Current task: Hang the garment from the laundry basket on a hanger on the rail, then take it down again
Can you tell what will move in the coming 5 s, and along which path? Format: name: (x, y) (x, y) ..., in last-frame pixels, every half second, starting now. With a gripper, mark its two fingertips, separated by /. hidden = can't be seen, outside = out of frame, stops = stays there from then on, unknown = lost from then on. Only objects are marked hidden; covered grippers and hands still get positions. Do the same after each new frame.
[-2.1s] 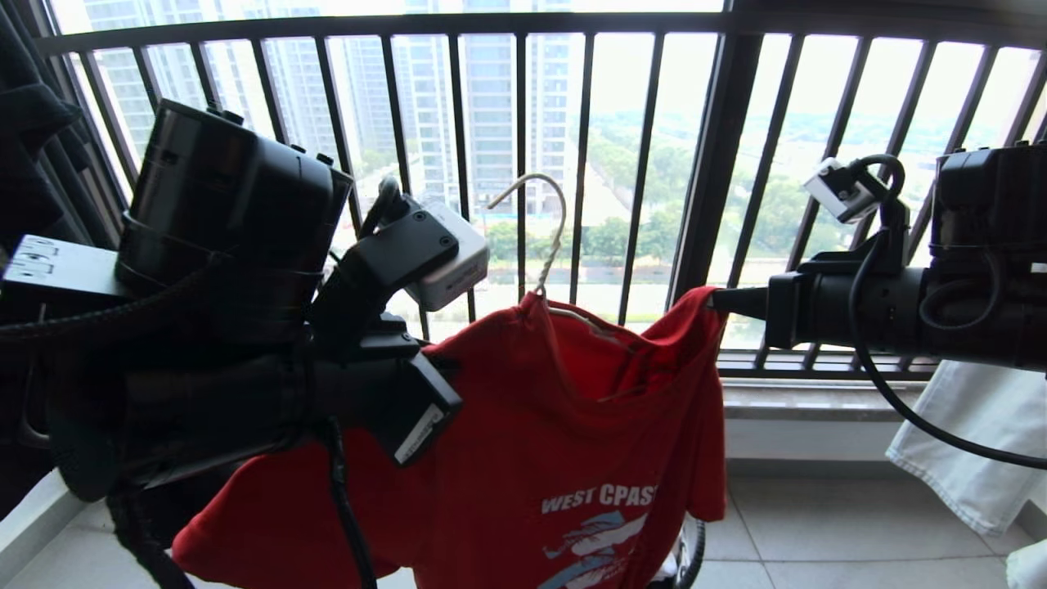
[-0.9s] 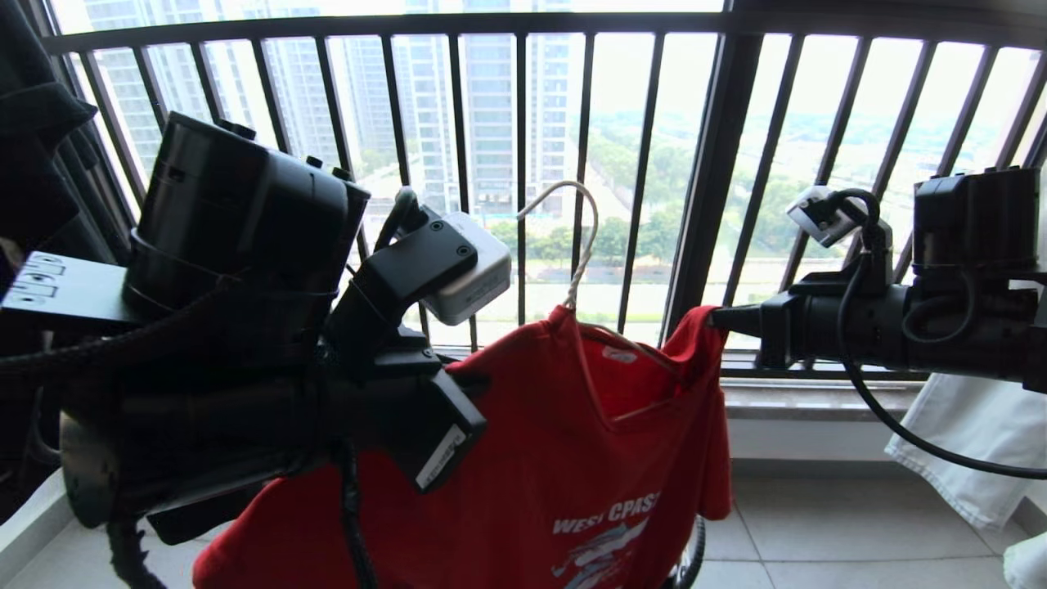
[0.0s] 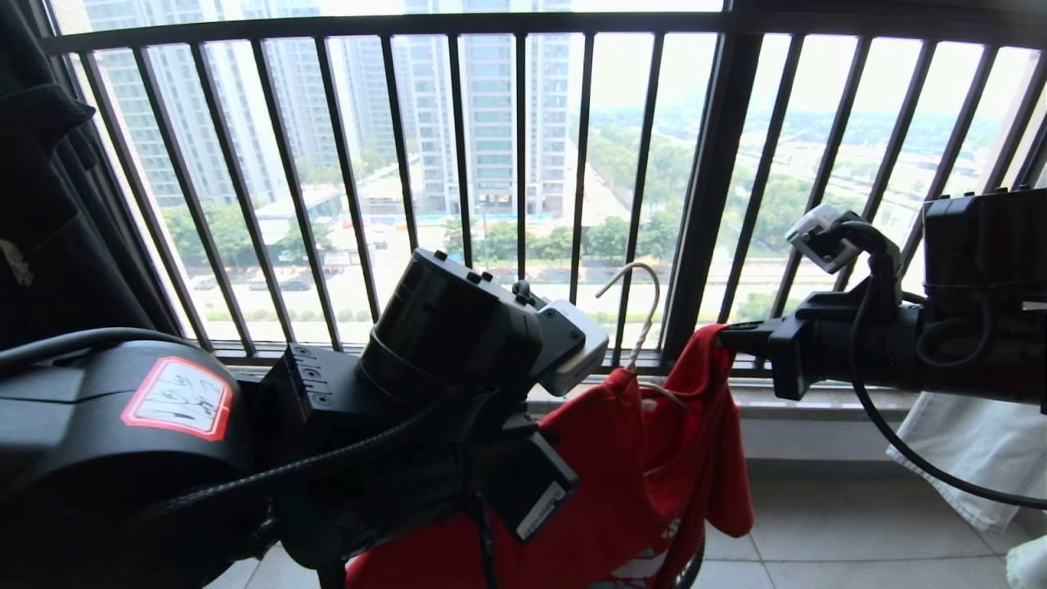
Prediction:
red printed T-shirt: (597, 488) (608, 491) (589, 482) (548, 466) (550, 458) (564, 443) (571, 422) (575, 409) stops
cream wire hanger: (609, 401) (615, 407) (594, 384) (555, 354) (556, 351) (573, 336) (577, 315) (578, 299) (581, 285) stops
robot's left gripper: (552, 427)/(559, 434) (557, 441)/(564, 448) (535, 418)/(542, 425) (504, 392)/(512, 398) (507, 401)/(514, 406) (550, 379)/(557, 383) (548, 374)/(555, 378) (554, 344)/(562, 347) (557, 340)/(565, 343) (556, 329)/(564, 332) (560, 332)/(568, 334)
robot's right gripper: (707, 332)/(707, 331) (742, 339)/(743, 338) (722, 308)/(722, 306) (653, 287)/(654, 286) (629, 277)/(630, 276) (611, 274)/(612, 272) (629, 208)/(630, 207) (639, 201)/(641, 200) (630, 196)/(631, 195) (621, 211)/(622, 210) (603, 210)/(605, 209)

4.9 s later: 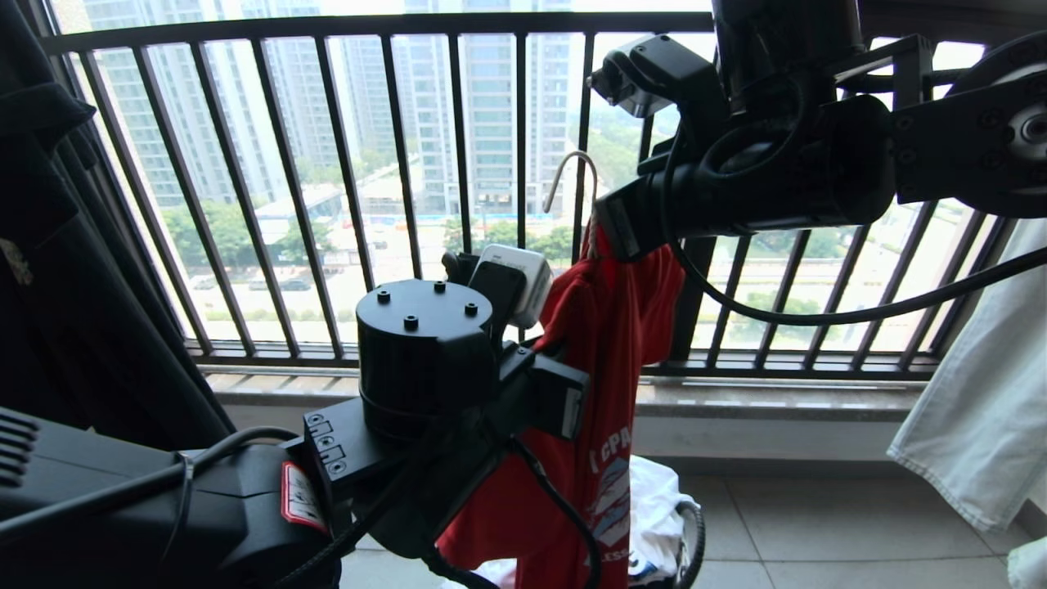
red printed T-shirt: (573, 412) (576, 407) (574, 404) (573, 399) (569, 394) (565, 387) (560, 385) (563, 380) (568, 382) (569, 400) (553, 415)
cream wire hanger: (584, 283) (582, 268) (579, 267) (575, 254) (570, 244) (568, 235) (566, 231) (567, 229) (570, 229) (580, 256) (578, 267)
robot's left gripper: (559, 334)/(567, 337) (559, 320)/(567, 322) (557, 317)/(565, 319) (558, 302)/(566, 304) (549, 292)/(557, 294) (546, 285)/(555, 286) (545, 282)/(554, 283) (545, 280)/(553, 281) (557, 276)/(566, 277) (549, 306)/(557, 308) (534, 333)/(541, 335)
robot's right gripper: (604, 210)/(605, 209) (599, 209)/(600, 208) (606, 202)/(608, 201) (602, 210)/(604, 209) (603, 219)/(605, 218) (599, 228)/(601, 227) (577, 244)/(620, 217) (604, 256)/(676, 210) (711, 218)/(722, 211) (759, 218)/(761, 216) (769, 240)/(771, 238)

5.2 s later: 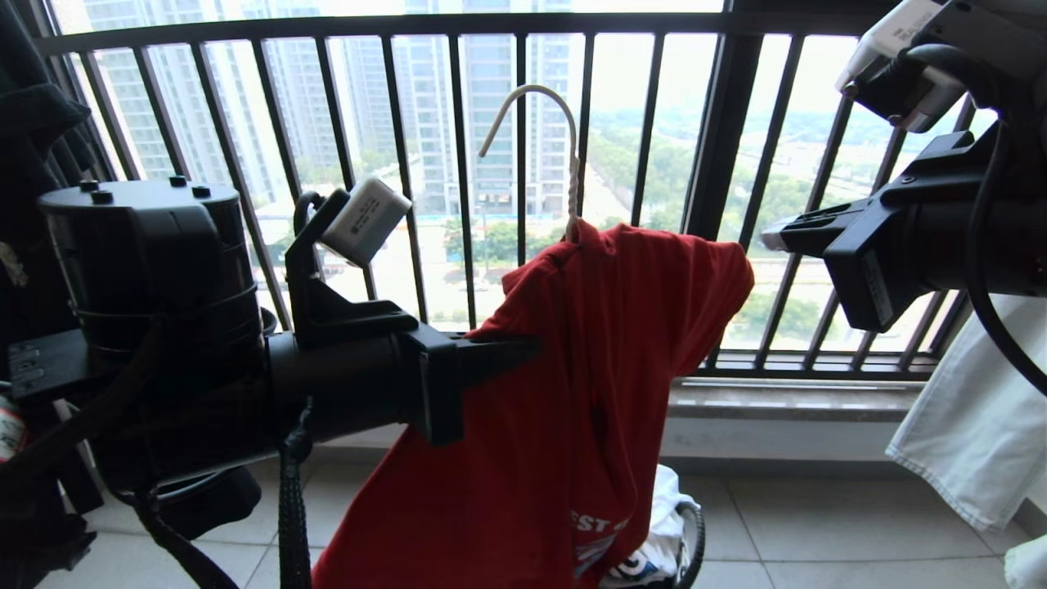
red printed T-shirt: (546, 420) (554, 437) (555, 450) (574, 466) (602, 466) (602, 468) (616, 468) (631, 469) (646, 470) (671, 469) (685, 475)
cream wire hanger: (578, 272) (585, 298) (594, 321) (602, 355) (602, 353) (599, 360) (595, 361) (590, 362) (586, 363) (585, 365) (599, 380)
robot's left gripper: (532, 336)/(539, 339) (526, 374)/(532, 378) (522, 400)/(528, 405) (511, 445)/(517, 453) (500, 467)/(505, 478) (480, 486)/(483, 500) (468, 479)/(471, 494) (465, 454)/(468, 469) (464, 455)/(467, 470) (460, 409)/(478, 500) (400, 291)/(426, 361)
robot's right gripper: (769, 231)/(771, 230) (760, 197)/(786, 175) (742, 299)/(774, 225) (808, 434)/(780, 301) (760, 424)/(729, 291) (706, 440)/(678, 301) (672, 484)/(645, 332) (654, 430)/(644, 371) (655, 414)/(649, 385) (662, 406)/(657, 378) (686, 391)/(684, 382)

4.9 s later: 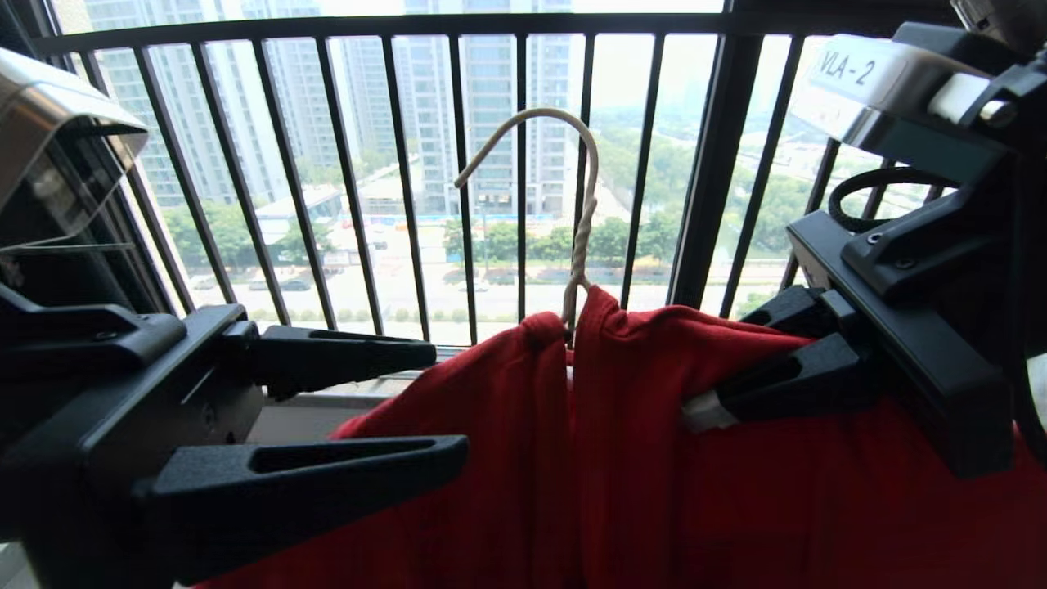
red printed T-shirt: (671, 471) (724, 487) (728, 479) (708, 416) (684, 354) (664, 320) (685, 320) (690, 341) (680, 348) (671, 354) (669, 356)
cream wire hanger: (589, 370) (627, 410) (640, 401) (645, 297) (646, 197) (643, 145) (662, 148) (645, 174) (634, 179) (622, 185) (621, 186)
robot's left gripper: (430, 344)/(456, 441) (366, 252)/(385, 308) (330, 230)/(330, 235) (309, 168)/(310, 167) (326, 161)/(328, 160) (346, 169)/(348, 168) (318, 174)/(360, 161) (334, 205)/(406, 174) (324, 231)/(413, 202) (311, 253)/(408, 227) (317, 263)/(414, 241)
robot's right gripper: (676, 398)/(671, 375) (713, 399)/(710, 389) (722, 386)/(719, 378) (707, 273)/(707, 267) (704, 169)/(705, 166) (701, 122)/(703, 120) (719, 133)/(722, 132) (690, 161)/(693, 159) (673, 169)/(676, 167) (659, 174)/(663, 172) (657, 171)/(660, 169)

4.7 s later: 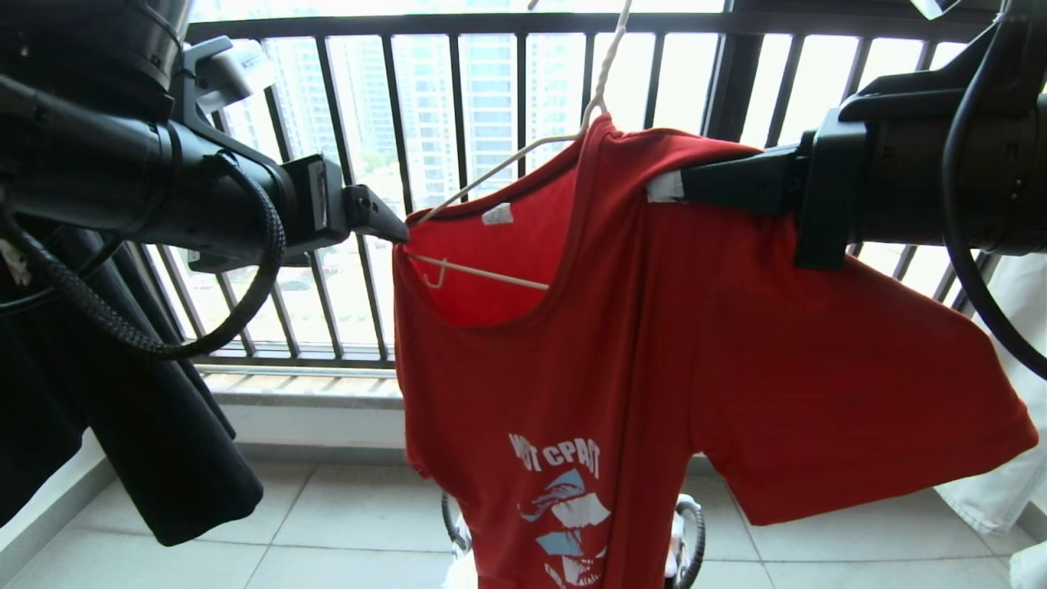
red printed T-shirt: (667, 357) (670, 355) (672, 353) (674, 351) (674, 349) (672, 349) (668, 354) (664, 362) (659, 369) (599, 364) (538, 341)
cream wire hanger: (618, 187) (622, 185) (625, 184) (628, 182) (630, 179) (626, 179) (616, 185) (606, 194) (595, 204) (558, 200) (523, 184)
robot's left gripper: (313, 256)/(411, 231) (312, 264)/(410, 244) (315, 256)/(412, 234) (312, 255)/(410, 233) (319, 261)/(416, 240) (338, 256)/(394, 244) (364, 250)/(367, 250) (363, 249)/(366, 248) (353, 236)/(357, 235) (393, 220)/(396, 218) (454, 174)/(457, 172)
robot's right gripper: (656, 174)/(659, 173) (659, 170)/(662, 168) (670, 182)/(673, 180) (671, 169)/(674, 167) (673, 164)/(676, 163) (672, 165)/(675, 163) (668, 168)/(672, 166) (666, 173)/(669, 171) (651, 194)/(654, 192) (608, 212)/(612, 210) (572, 199)/(576, 197)

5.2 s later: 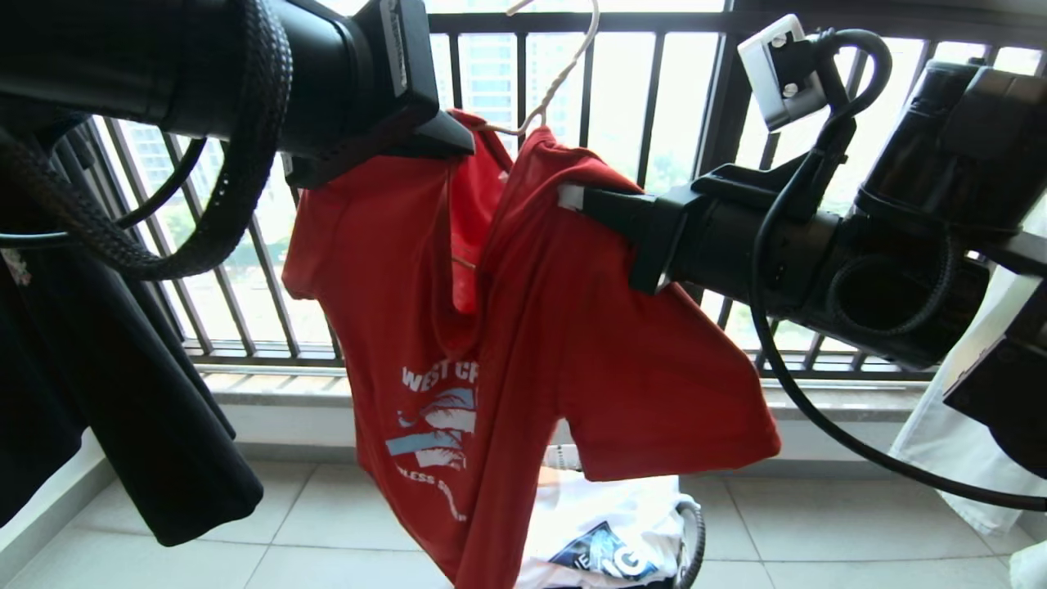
red printed T-shirt: (520, 327) (503, 303) (488, 300) (530, 294) (553, 291) (554, 304) (556, 308) (612, 304) (709, 284) (774, 275) (793, 283)
cream wire hanger: (514, 175) (505, 161) (504, 138) (527, 122) (547, 129) (552, 139) (551, 139) (593, 140) (700, 117) (787, 101) (833, 101)
robot's left gripper: (475, 143)/(479, 141) (510, 56)/(515, 53) (536, 35)/(542, 33) (544, 17)/outside (477, 45)/(610, 5) (436, 64)/(604, 31) (318, 67)/(417, 26) (153, 97)/(156, 94) (208, 135)/(212, 133) (205, 133)/(209, 131) (192, 124)/(196, 122)
robot's right gripper: (569, 188)/(573, 187) (568, 186)/(573, 185) (586, 157)/(590, 156) (599, 138)/(603, 138) (610, 127)/(614, 127) (606, 139)/(610, 139) (611, 132)/(615, 132) (640, 137)/(644, 137) (748, 102)/(752, 102) (848, 61)/(852, 62) (900, 41)/(904, 42)

